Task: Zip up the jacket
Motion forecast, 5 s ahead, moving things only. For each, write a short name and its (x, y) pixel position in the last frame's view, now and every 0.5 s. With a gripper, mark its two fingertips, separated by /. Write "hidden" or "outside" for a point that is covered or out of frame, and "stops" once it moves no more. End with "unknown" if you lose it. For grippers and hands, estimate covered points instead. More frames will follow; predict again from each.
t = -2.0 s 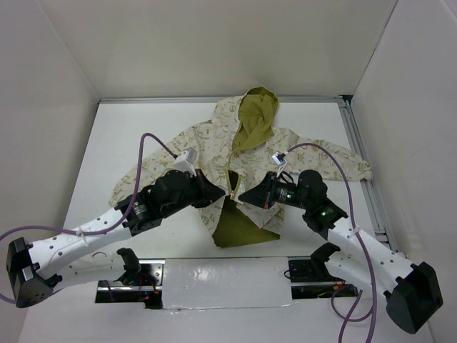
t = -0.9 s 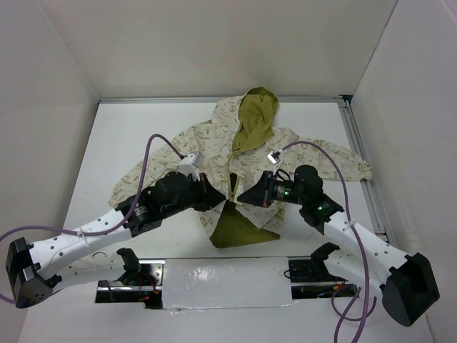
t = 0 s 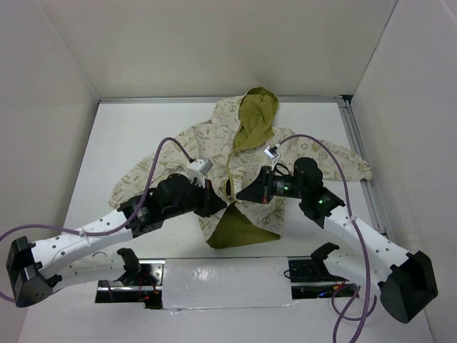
robot's left gripper: (227, 204)/(227, 204) (223, 205)/(223, 205) (222, 204)/(222, 204) (222, 205)/(222, 205) (225, 207)/(225, 207) (207, 221)/(226, 220) (224, 218)/(238, 212) (229, 198)/(240, 192) (231, 196)/(244, 191) (228, 199)/(241, 193) (230, 196)/(240, 192)
robot's right gripper: (237, 194)/(237, 194) (236, 199)/(236, 199) (232, 205)/(234, 202) (229, 199)/(229, 199) (233, 194)/(233, 194) (234, 192)/(234, 192) (235, 197)/(235, 197) (236, 198)/(236, 198) (236, 194)/(236, 194) stops

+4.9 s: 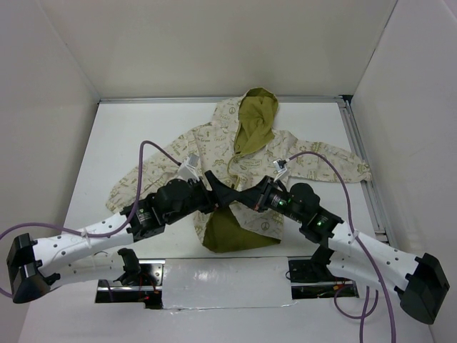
cream patterned jacket with olive lining: (238, 168) (238, 168) (238, 168) (239, 168) (241, 167) (242, 167) (242, 168) (240, 169) (239, 170) (238, 172) (231, 155)
robot's left gripper: (229, 197)/(240, 193) (232, 195)/(235, 194) (231, 195)/(232, 195) (225, 197)/(226, 196) (230, 199)/(231, 199) (226, 183)/(227, 183) (225, 181)/(226, 181) (216, 182)/(217, 182) (205, 192)/(205, 192) (196, 214)/(196, 214) (206, 141)/(207, 141)
robot's right gripper: (233, 195)/(233, 195) (232, 192)/(232, 192) (232, 192)/(232, 192) (240, 191)/(251, 191) (231, 181)/(242, 177) (224, 192)/(229, 183) (219, 191)/(223, 182) (221, 184)/(221, 184) (221, 192)/(222, 191) (231, 210)/(232, 210) (227, 201)/(228, 201)

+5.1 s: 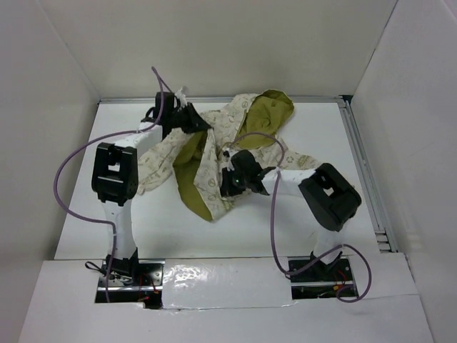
robot's left gripper: (209, 127)/(209, 126) (197, 138)/(197, 138) (200, 144)/(200, 144) (201, 149)/(201, 149) (202, 148)/(202, 148) (202, 146)/(202, 146) (201, 147)/(201, 147) (201, 148)/(201, 149) (199, 149)/(200, 149) (191, 151)/(192, 151) (178, 175)/(179, 175)
robot's right gripper: (220, 194)/(220, 194) (221, 164)/(223, 164) (215, 156)/(220, 156) (211, 149)/(214, 150) (207, 148)/(208, 149) (206, 149)/(207, 149) (205, 152)/(206, 152) (205, 152)/(205, 152) (205, 152)/(205, 152) (211, 147)/(211, 147) (241, 116)/(241, 116)

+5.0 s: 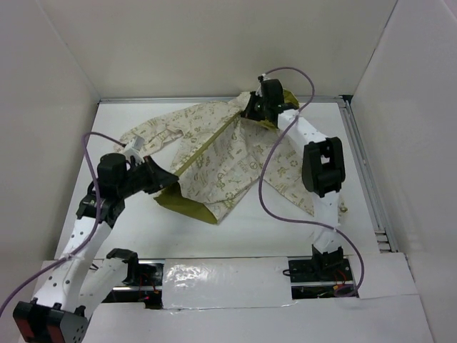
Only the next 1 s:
cream patterned jacket with olive lining: (231, 154) (253, 142) (260, 138)
robot's left gripper: (177, 177)/(177, 177) (166, 204)/(166, 204) (153, 179)/(168, 163)
robot's right gripper: (243, 115)/(243, 115) (294, 92)/(294, 92) (294, 87)/(314, 94)

